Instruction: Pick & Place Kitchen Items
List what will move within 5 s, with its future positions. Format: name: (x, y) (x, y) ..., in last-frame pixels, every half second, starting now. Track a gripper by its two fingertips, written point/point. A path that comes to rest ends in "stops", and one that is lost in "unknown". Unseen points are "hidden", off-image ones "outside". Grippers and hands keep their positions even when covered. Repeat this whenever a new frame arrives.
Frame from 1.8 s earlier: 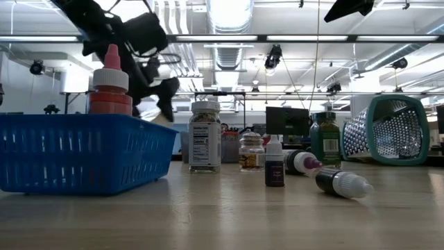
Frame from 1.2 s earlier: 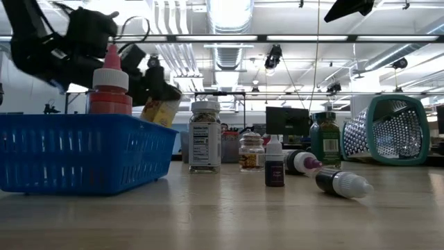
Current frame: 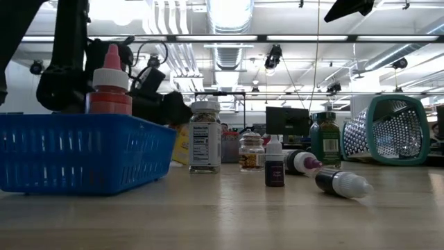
robot's left gripper: (185, 119)/(201, 118) (184, 123)/(200, 121) (202, 109)/(213, 108) (207, 112)/(215, 108) (208, 114)/(215, 111) (208, 117)/(214, 114) (208, 106)/(214, 102) (203, 80)/(209, 67) (187, 75)/(186, 67) (204, 57)/(184, 67) (211, 82)/(179, 96)

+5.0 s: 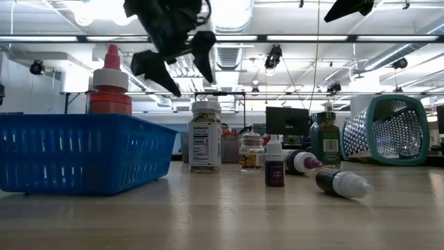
robot's left gripper: (211, 82)/(179, 96) (216, 97)/(185, 110) (217, 111)/(185, 123) (221, 121)/(188, 132) (221, 126)/(188, 136) (216, 128)/(187, 136) (213, 129)/(187, 136) (211, 129)/(189, 135) (205, 130)/(188, 134) (195, 123)/(182, 125) (164, 100)/(152, 100)

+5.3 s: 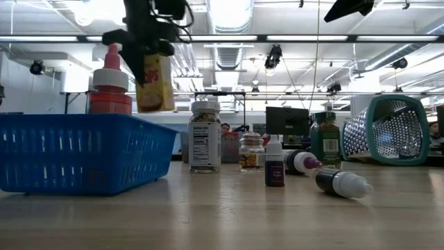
yellow box: (154, 83) (129, 97) (105, 112) hidden hidden hidden hidden hidden hidden hidden hidden
robot's left gripper: (150, 82)/(140, 82) (116, 86)/(107, 86) (97, 93)/(88, 94) (91, 111)/(82, 113) (92, 118)/(84, 122) (98, 118)/(91, 122) (99, 118)/(92, 122) (97, 126)/(90, 130) (99, 126)/(91, 130) (100, 126)/(92, 130) (102, 122)/(90, 131)

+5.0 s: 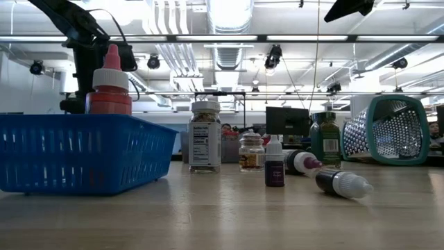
robot's left gripper: (102, 122)/(90, 131) (109, 109)/(100, 118) (117, 79)/(113, 79) (129, 57)/(127, 40) (154, 33)/(148, 18) (177, 46)/(169, 34) (189, 73)/(175, 65) (202, 91)/(190, 83) (206, 99)/(196, 93) (206, 114)/(198, 110) (212, 118)/(204, 114)

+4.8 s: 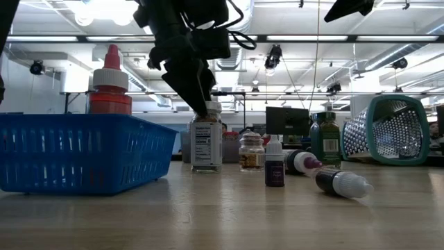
spice jar with white lid: (207, 137) (207, 137) (207, 137) (204, 137) (201, 136) (204, 119) (217, 108) (217, 107) (214, 108) (214, 135) (214, 141)
robot's left gripper: (211, 119)/(203, 115) (211, 119)/(205, 115) (211, 118)/(206, 115) (208, 119)/(202, 116) (205, 117)/(201, 114) (205, 104)/(204, 101) (214, 94)/(218, 92) (213, 80)/(218, 79) (212, 95)/(214, 97) (215, 116)/(216, 120) (213, 128)/(213, 134)

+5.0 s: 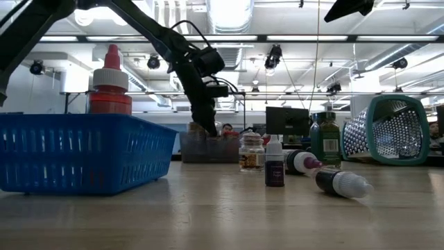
robot's left gripper: (213, 128)/(213, 134) (213, 126)/(213, 132) (212, 126)/(212, 133) (213, 121)/(213, 131) (210, 116)/(210, 127) (205, 90)/(210, 99) (201, 67)/(207, 73) (198, 44)/(202, 43) (170, 22)/(177, 16) (140, 31)/(146, 21) (120, 40)/(123, 32)
robot's right gripper: (324, 22)/(324, 22) (324, 22)/(324, 22) (324, 22)/(324, 22) (324, 22)/(324, 22) (324, 22)/(324, 22) (324, 22)/(324, 22) (324, 22)/(324, 22) (324, 22)/(324, 22) (324, 22)/(324, 22) (315, 10)/(315, 10) (309, 15)/(309, 15)

